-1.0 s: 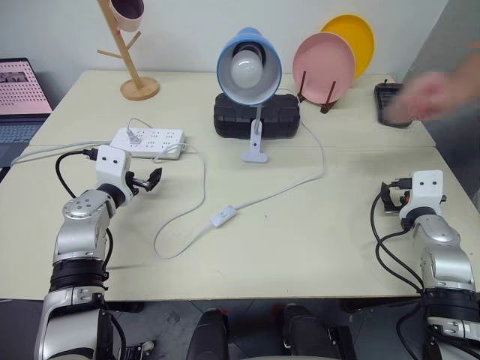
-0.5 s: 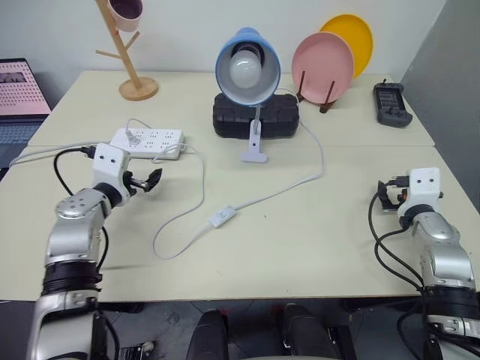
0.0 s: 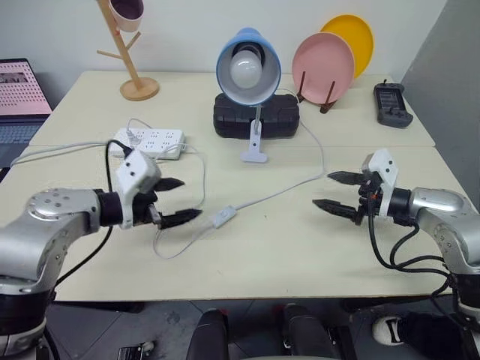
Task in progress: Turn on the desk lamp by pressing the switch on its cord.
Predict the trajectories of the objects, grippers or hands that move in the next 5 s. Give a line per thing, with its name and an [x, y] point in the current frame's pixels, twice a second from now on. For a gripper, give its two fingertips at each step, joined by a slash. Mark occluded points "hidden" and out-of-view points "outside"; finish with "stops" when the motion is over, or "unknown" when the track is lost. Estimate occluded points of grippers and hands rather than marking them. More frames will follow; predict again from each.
white inline cord switch: [223, 217] [223, 217] [223, 216] [227, 206] [255, 183] [267, 192] [271, 192] [272, 190] [272, 190] [269, 193] [263, 199]
left gripper: [185, 183]/[203, 211] [208, 207]/[227, 230] [214, 210]/[227, 225] [220, 204]/[229, 214] [247, 180]/[255, 192] [260, 187]/[268, 201] [264, 187]/[272, 201] [265, 187]/[272, 200] [265, 187]/[272, 201] [262, 189]/[268, 203] [258, 194]/[262, 207]
right gripper: [327, 175]/[312, 201] [306, 195]/[295, 224] [310, 196]/[298, 224] [306, 196]/[294, 220] [281, 204]/[271, 213] [262, 183]/[268, 198] [260, 183]/[269, 196] [262, 189]/[269, 197] [262, 187]/[269, 197] [274, 192]/[277, 203] [294, 201]/[290, 214]

